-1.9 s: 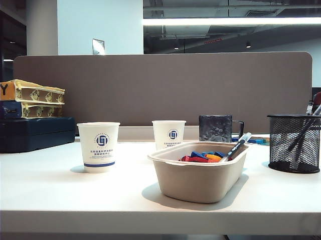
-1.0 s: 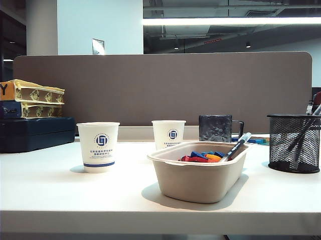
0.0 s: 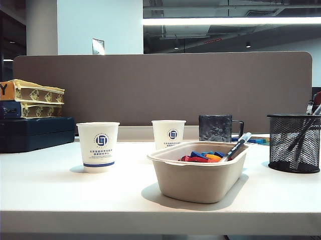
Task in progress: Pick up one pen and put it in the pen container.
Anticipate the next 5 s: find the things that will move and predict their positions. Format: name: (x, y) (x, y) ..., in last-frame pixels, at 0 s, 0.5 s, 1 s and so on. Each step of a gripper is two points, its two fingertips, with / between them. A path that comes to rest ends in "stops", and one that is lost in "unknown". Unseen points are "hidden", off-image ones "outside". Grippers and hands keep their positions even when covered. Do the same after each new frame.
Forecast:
robot's left gripper: outside outside outside (116, 23)/(118, 19) (136, 54)/(139, 51) (140, 59)/(143, 55) (177, 63)/(183, 58) (205, 90)/(214, 88) (220, 114)/(230, 114) (233, 132)/(244, 133) (227, 153)/(238, 156)
robot's right gripper: outside outside outside (283, 45)/(291, 52) (255, 76)/(263, 84) (252, 80)/(260, 87) (260, 30)/(267, 36) (277, 19)/(284, 24) (283, 12)/(291, 16) (288, 22)/(296, 25) (289, 25)/(298, 28)

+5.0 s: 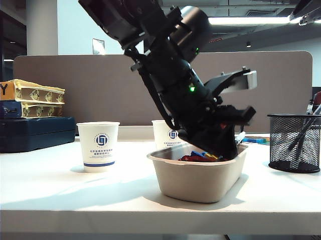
black and white pen: (222, 157) (224, 134) (226, 111) (226, 41) (227, 28) (228, 19) (230, 7) (231, 1) (231, 1) (232, 1) (239, 1)
robot's left gripper: (227, 154)/(238, 157) (232, 146)/(237, 146) (225, 110)/(230, 110) (222, 38)/(227, 37) (224, 17)/(228, 15) (223, 15)/(228, 14) (225, 6)/(229, 5) outside outside outside outside
robot's right gripper: (289, 25)/(298, 28) (291, 28)/(300, 30) (289, 31)/(298, 33) (278, 29)/(291, 36) (264, 11)/(275, 22) outside/(265, 7) outside/(261, 5) outside/(260, 5) outside/(257, 3) outside outside

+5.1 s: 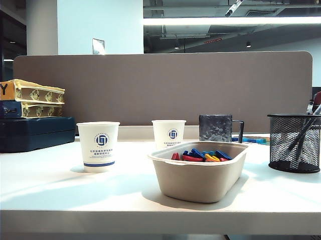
black and white pen: (240, 1) (240, 1) (241, 1) (245, 1) (252, 12) (274, 27) (284, 56) (291, 79) (291, 112) (291, 122) (293, 127)
robot's left gripper: outside outside outside outside (230, 4)/outside (188, 13)/(204, 10) (136, 29)/(150, 27) (131, 25)/(146, 23) (132, 21)/(146, 19) stops
robot's right gripper: outside outside outside outside outside (273, 7)/(275, 8) (281, 38)/(282, 38) (280, 61)/(282, 61) (277, 93)/(279, 93) (277, 104)/(279, 104) (278, 107)/(282, 108)

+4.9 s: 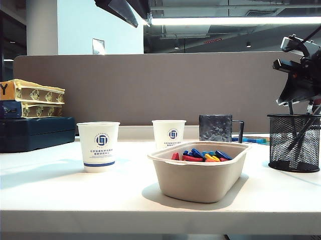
robot's left gripper: (132, 21)/(146, 18) (131, 21)/(146, 19) (120, 5)/(134, 3) outside outside outside (19, 4)/(34, 1) outside outside outside outside
robot's right gripper: (279, 107)/(281, 108) (274, 101)/(281, 103) (279, 78)/(285, 80) (285, 42)/(292, 44) (299, 31)/(306, 34) outside outside outside outside outside outside

